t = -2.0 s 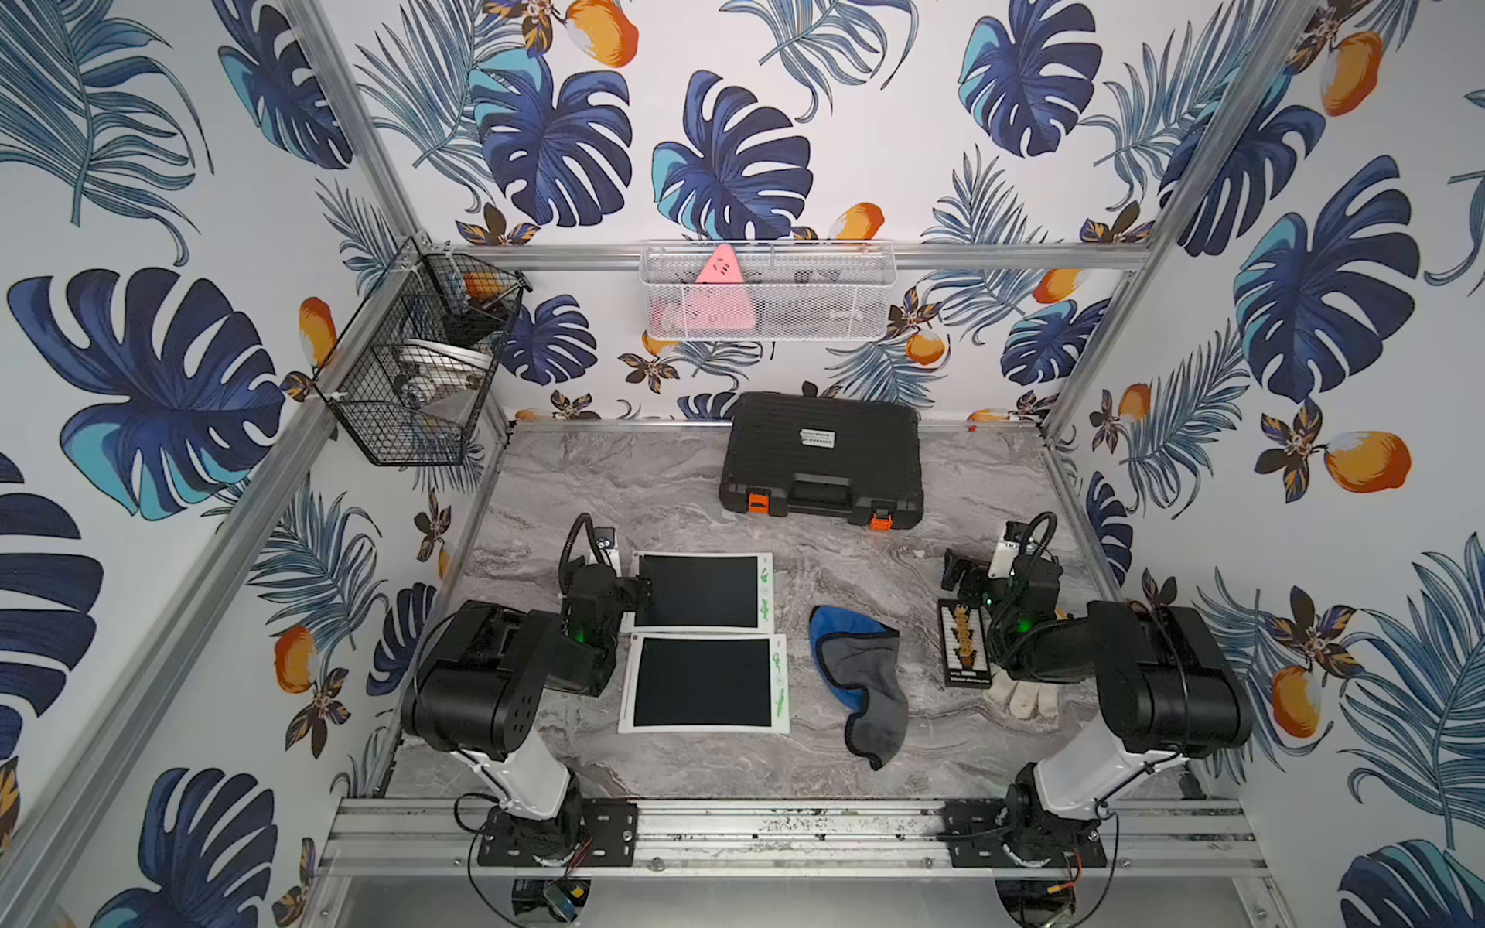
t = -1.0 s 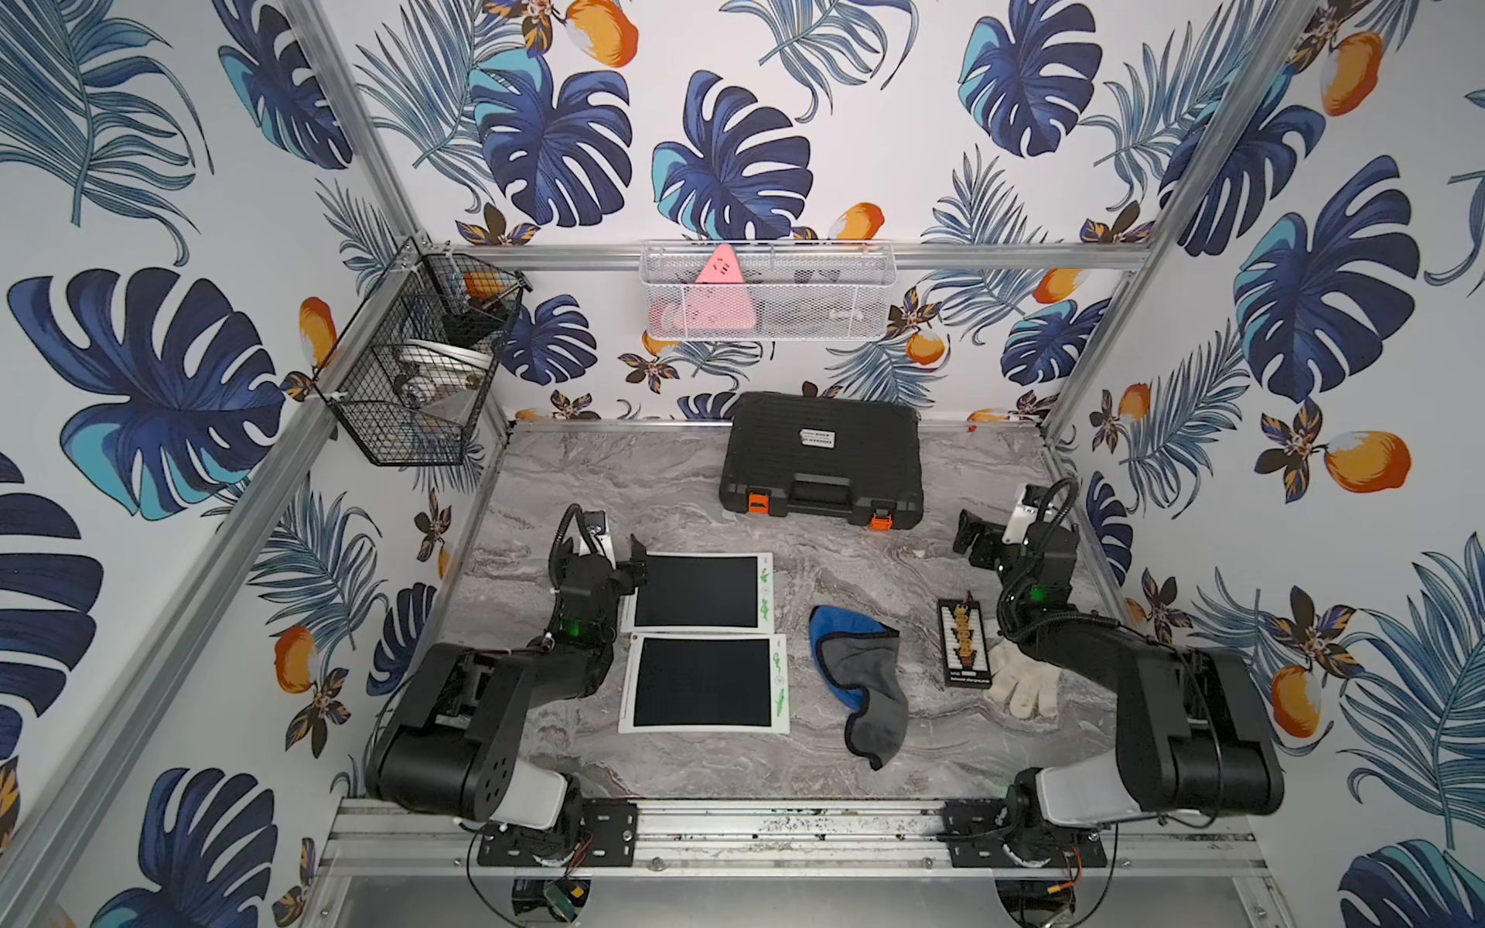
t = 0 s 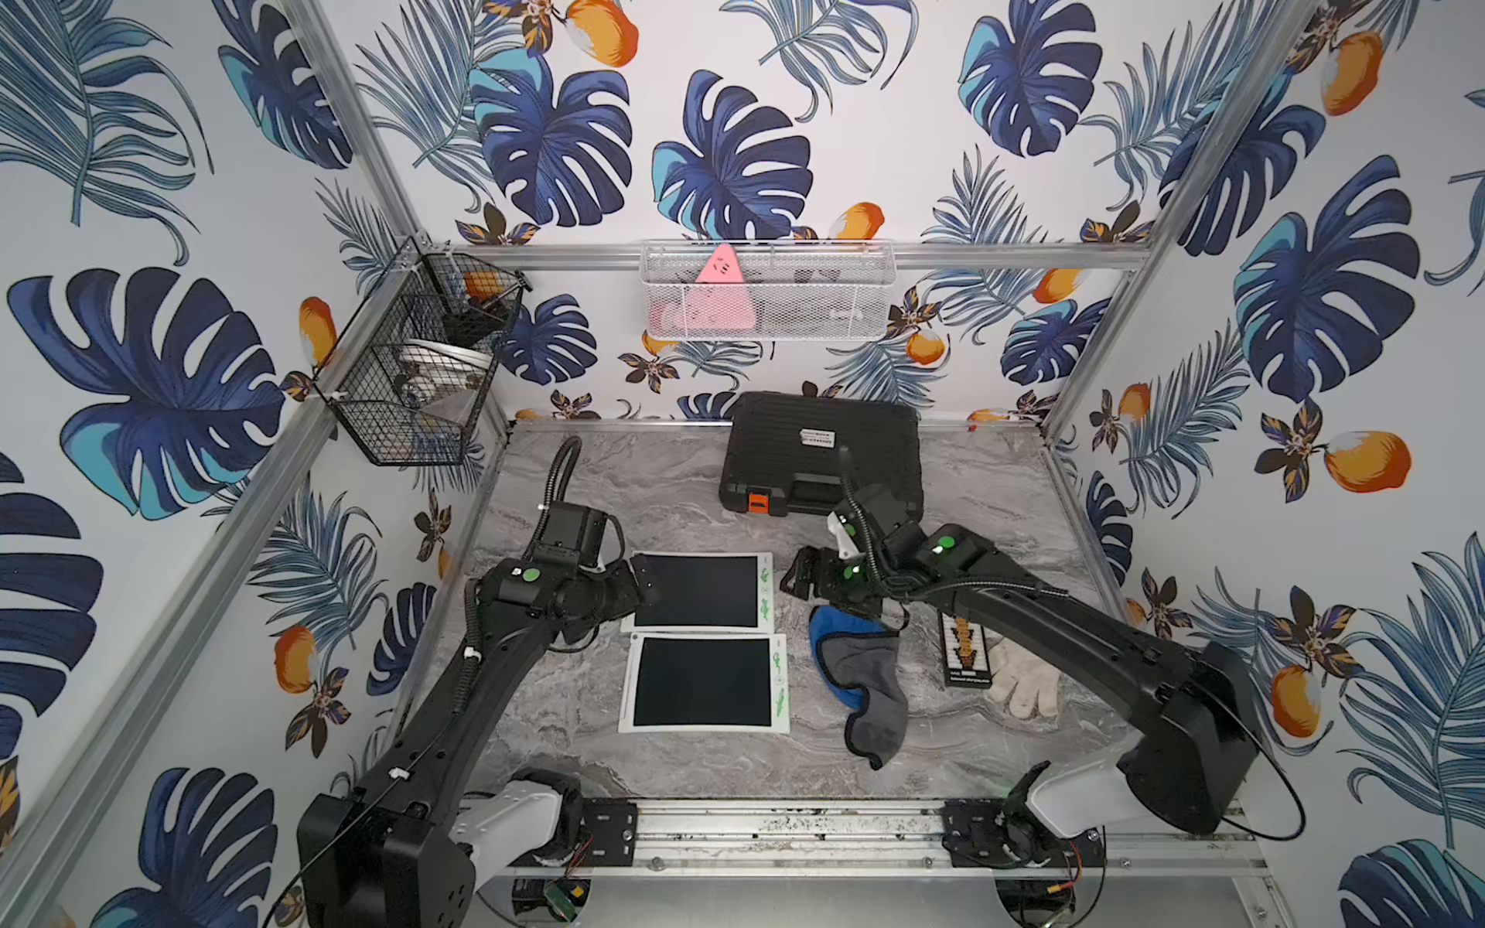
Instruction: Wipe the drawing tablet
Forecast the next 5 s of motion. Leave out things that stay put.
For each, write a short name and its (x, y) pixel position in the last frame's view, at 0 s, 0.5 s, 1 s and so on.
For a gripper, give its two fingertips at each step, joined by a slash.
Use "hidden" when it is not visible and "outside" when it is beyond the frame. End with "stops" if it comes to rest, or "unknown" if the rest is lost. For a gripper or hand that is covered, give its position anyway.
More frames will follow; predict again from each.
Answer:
white-framed drawing tablet: (698, 592) (698, 592) (698, 592) (670, 572) (659, 564) stops
robot's left gripper: (604, 612)/(659, 585) (612, 634)/(658, 600) (617, 641)/(659, 608) (624, 617)/(664, 584) (605, 598)/(649, 568) (610, 658)/(661, 629) (614, 691)/(663, 658) (638, 699)/(685, 665) (641, 664)/(693, 637) (651, 674)/(706, 653) (650, 677)/(706, 656)
robot's right gripper: (785, 584)/(830, 595) (748, 608)/(786, 622) (745, 590)/(779, 608) (715, 565)/(746, 583) (734, 545)/(769, 562) (767, 645)/(808, 663) (757, 659)/(797, 680) (762, 631)/(799, 655) (823, 593)/(863, 616) (857, 654)/(896, 674) (839, 690)/(885, 696)

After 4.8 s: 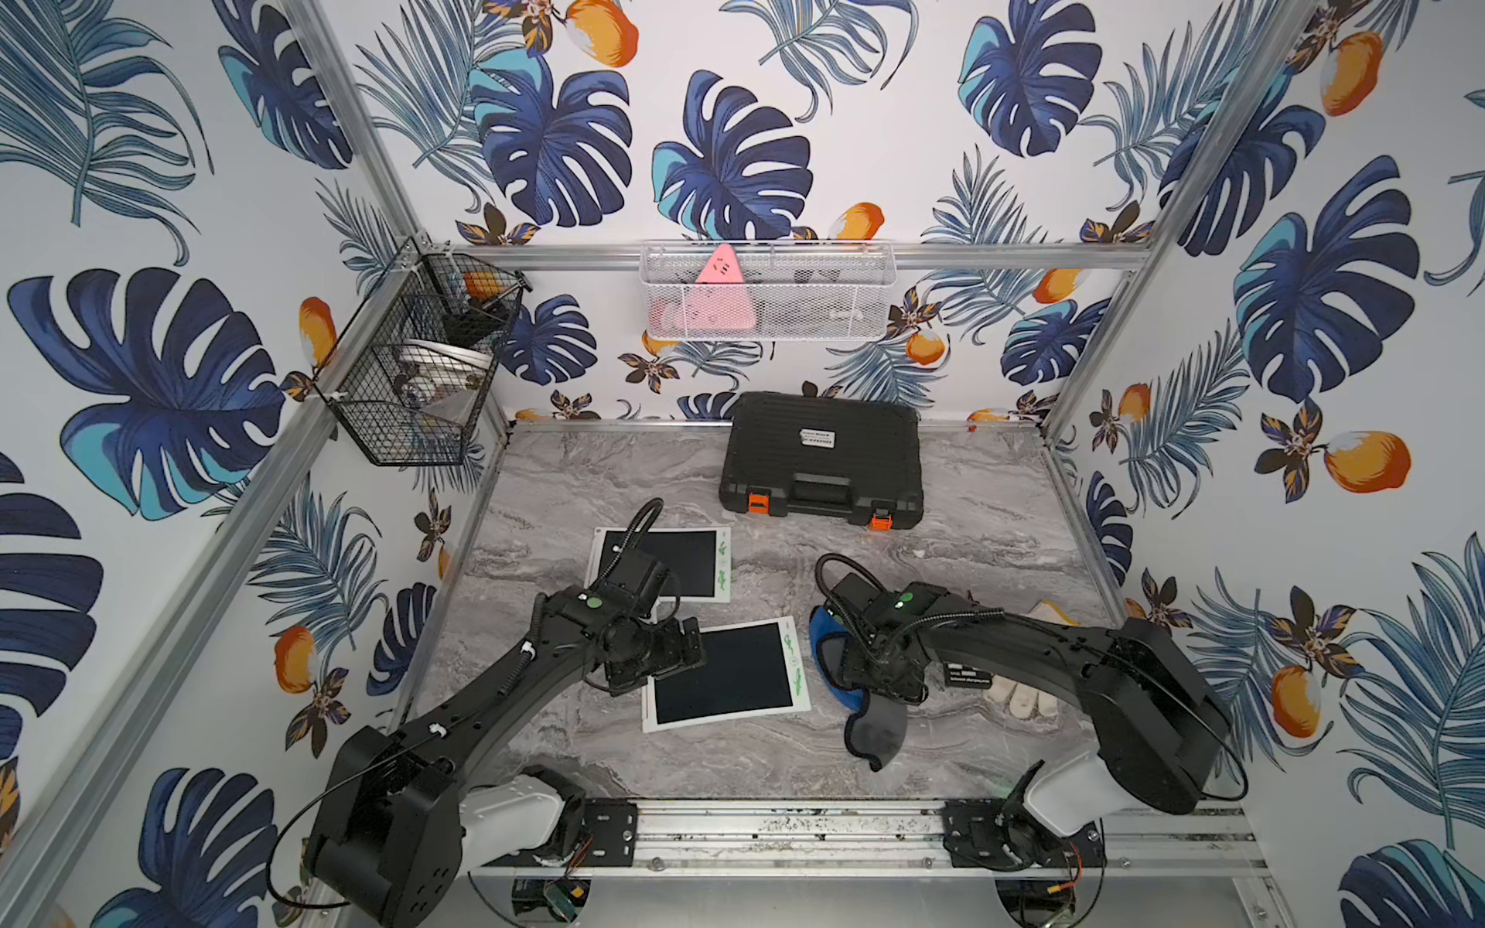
blue and grey cloth: (861, 682) (856, 691) (854, 662) (839, 645) (824, 643) (794, 648) (803, 646) (816, 628) (818, 610) (805, 615) (804, 613)
robot's left gripper: (650, 676)/(706, 656) (647, 683)/(703, 663) (630, 678)/(665, 663) (635, 680)/(650, 674) (644, 683)/(654, 678) (650, 680)/(660, 676) stops
robot's right gripper: (849, 679)/(893, 689) (844, 694)/(867, 696) (850, 649)/(854, 649) (824, 636)/(828, 636) (814, 636)/(818, 636) (778, 647)/(781, 647) (804, 633)/(807, 633) (795, 623)/(799, 622) (790, 618)/(794, 617) stops

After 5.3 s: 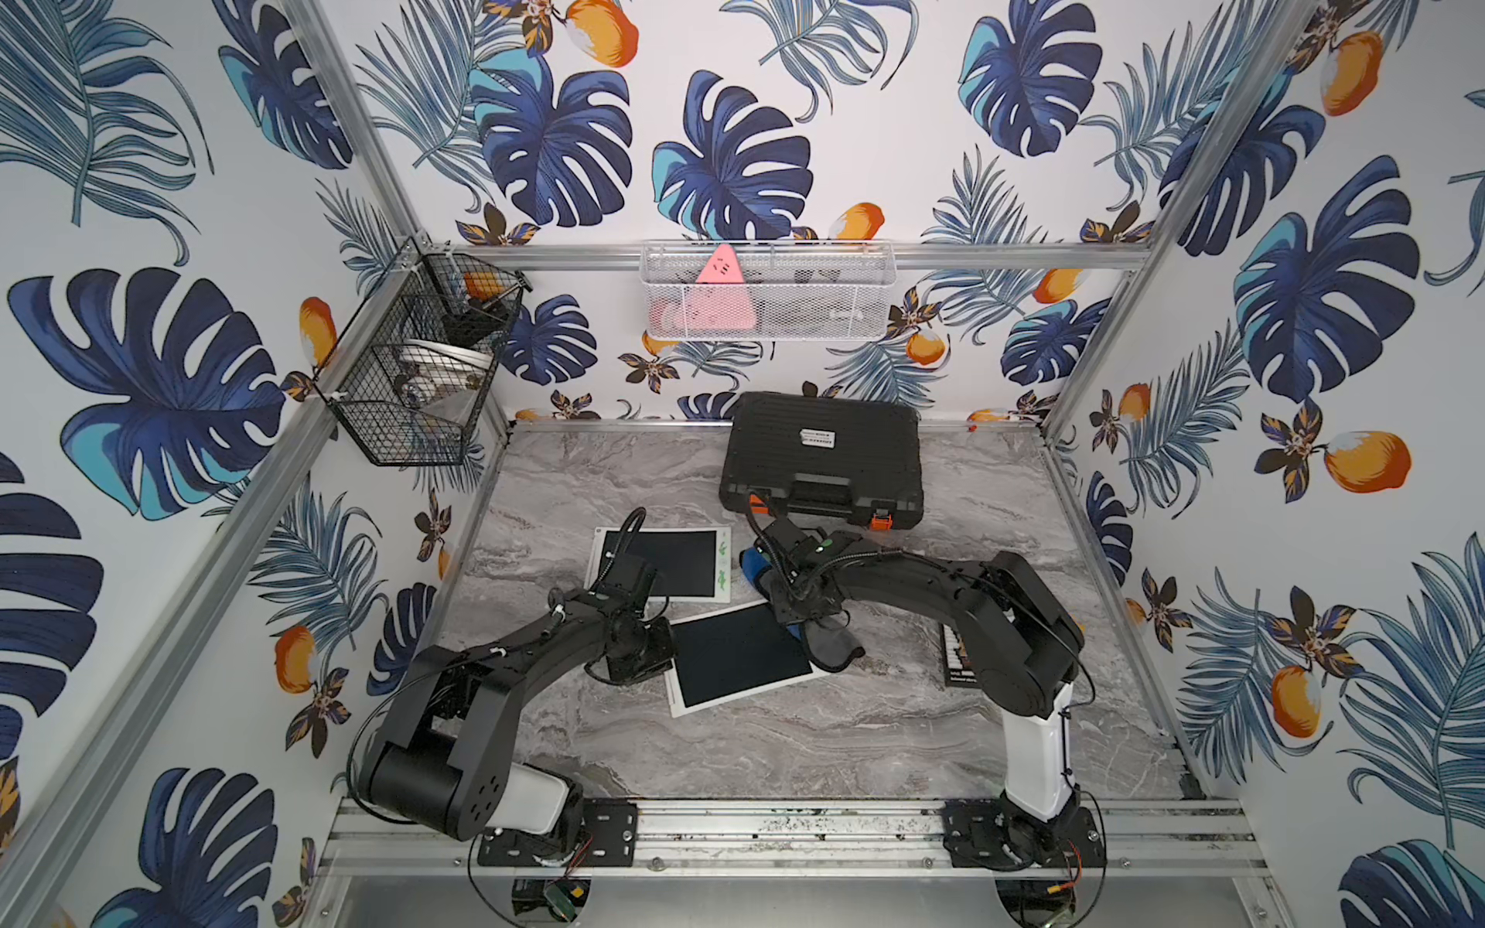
blue and grey cloth: (803, 612) (817, 643) (828, 650) (830, 636) (834, 629) (836, 635) (842, 639) (847, 640) (847, 643) (845, 654) (863, 641)
robot's right gripper: (796, 609)/(800, 608) (800, 641)/(803, 640) (812, 645)/(815, 644) (824, 629)/(827, 628) (844, 626)/(848, 625) (829, 628)/(832, 627) (820, 638)/(823, 637) (832, 637)/(836, 636) (834, 642)/(838, 641) (830, 652)/(833, 651) (869, 628)/(873, 628)

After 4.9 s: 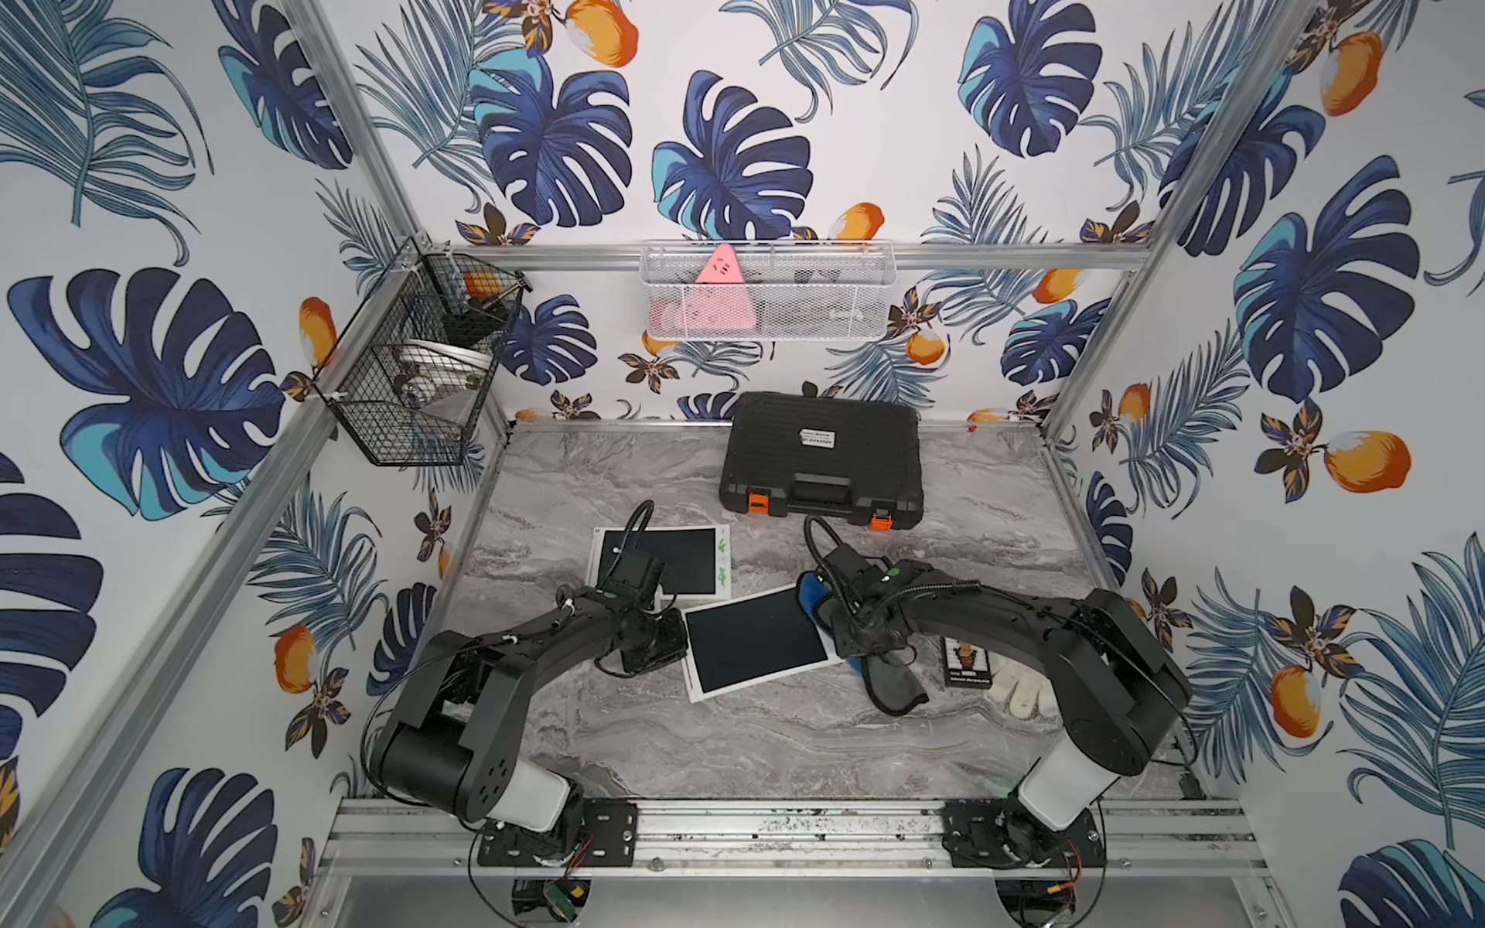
white-framed drawing tablet: (759, 638) (759, 638) (759, 638) (759, 638) (763, 640) (766, 640) (766, 640) (769, 640) (772, 640) (777, 640) (789, 638)
blue and grey cloth: (863, 643) (863, 636) (860, 632) (842, 622) (856, 619) (875, 610) (889, 610) (873, 608) (857, 607) (840, 606) (809, 618)
robot's left gripper: (677, 660)/(682, 658) (678, 660)/(682, 658) (678, 660)/(682, 658) (678, 660)/(683, 658) (682, 658)/(688, 656) (684, 655)/(689, 654) (683, 655)/(689, 654) (684, 655)/(689, 654) (685, 656)/(690, 654) (696, 649)/(700, 648) (707, 646)/(710, 645)
robot's right gripper: (856, 640)/(859, 640) (842, 628)/(846, 627) (825, 636)/(828, 635) (822, 619)/(825, 619) (849, 616)/(852, 615) (859, 592)/(890, 586) (863, 588)/(910, 585) (856, 591)/(893, 589) (874, 583)/(877, 583) (820, 601)/(823, 600) (774, 619)/(777, 618)

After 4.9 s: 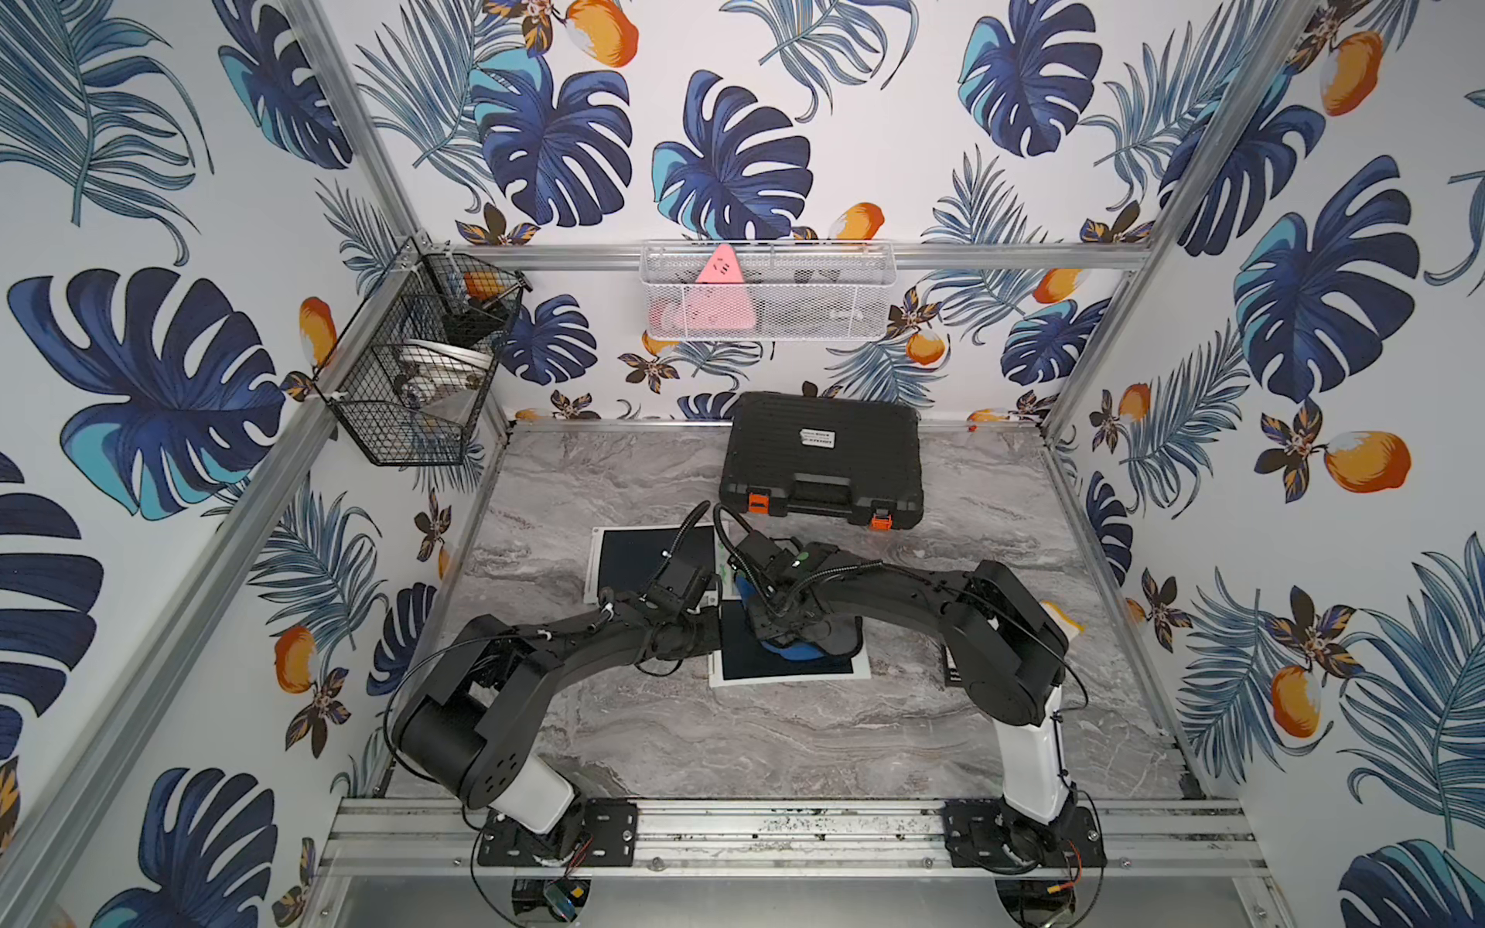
blue and grey cloth: (794, 617) (870, 619) (831, 613) (792, 606) (769, 604) (809, 618) (832, 631) (819, 651) (817, 665) (803, 677) (785, 680)
robot's right gripper: (775, 620)/(778, 618) (847, 611)/(850, 610) (809, 617)/(812, 617) (750, 609)/(753, 608) (742, 607)/(745, 607) (801, 612)/(804, 612) (770, 633)/(773, 633) (796, 656)/(800, 655) (767, 663)/(770, 663) (777, 675)/(781, 675) (748, 675)/(751, 675)

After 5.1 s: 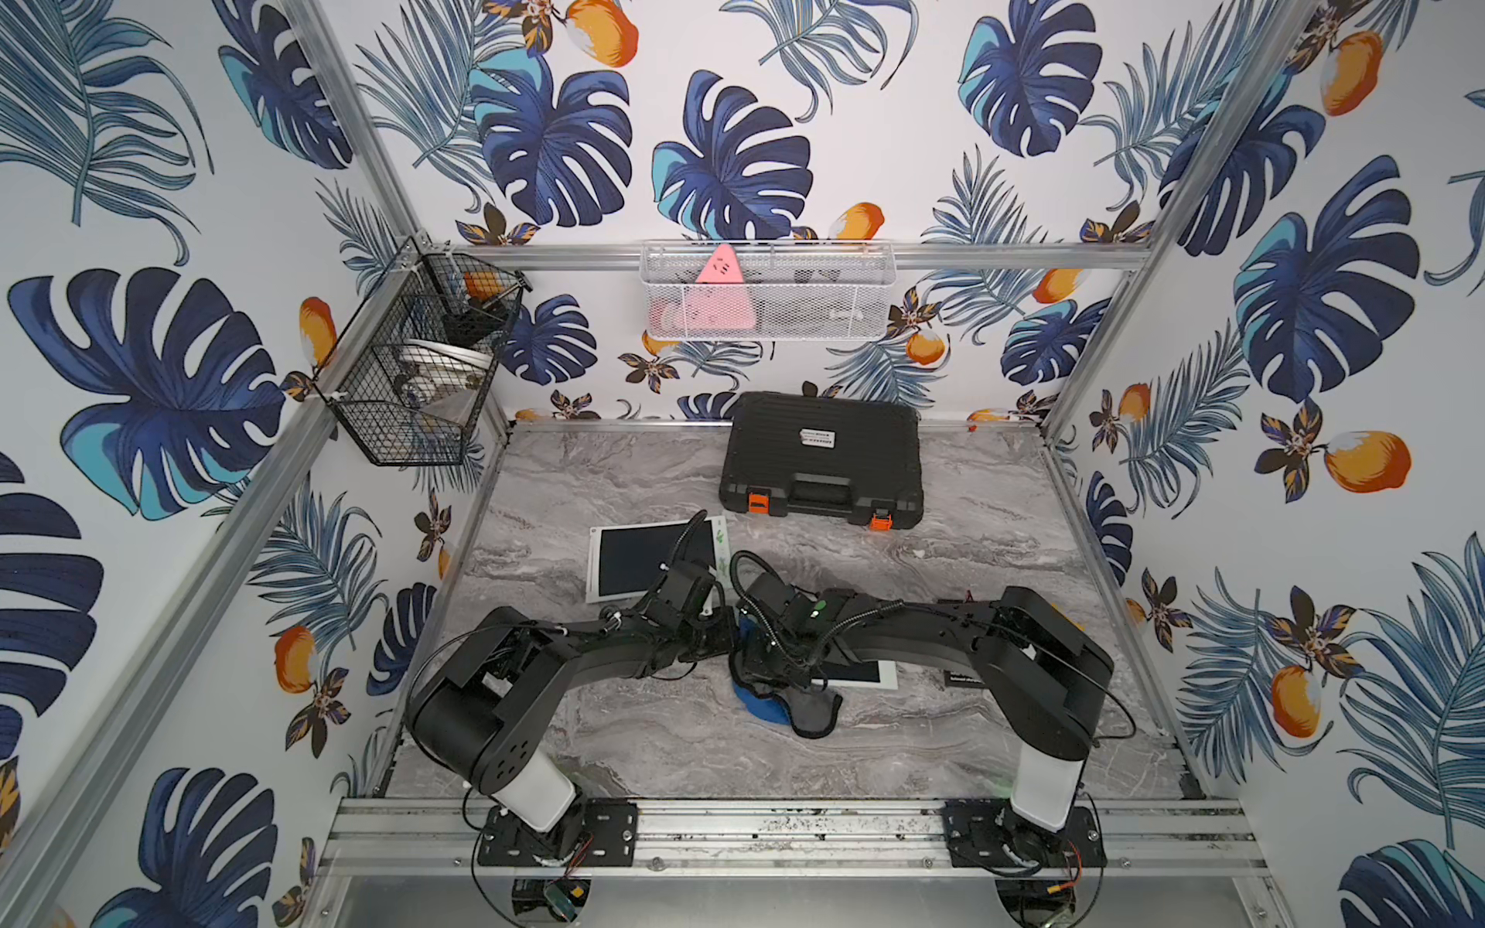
white-framed drawing tablet: (814, 640) (814, 640) (814, 640) (805, 645) (790, 648) stops
blue and grey cloth: (782, 680) (889, 677) (848, 679) (909, 662) (907, 626) (907, 603) (935, 599) (947, 580) stops
robot's left gripper: (733, 643)/(735, 643) (733, 644)/(735, 643) (732, 647)/(734, 646) (720, 658)/(722, 657) (703, 660)/(705, 659) stops
robot's right gripper: (756, 672)/(760, 673) (860, 665)/(864, 666) (791, 670)/(794, 670) (894, 648)/(897, 649) (897, 592)/(900, 593) (900, 564)/(938, 572) (902, 541)/(963, 555) (927, 516)/(991, 523) (942, 523)/(996, 531) (864, 623)/(876, 626) (851, 632)/(861, 633)

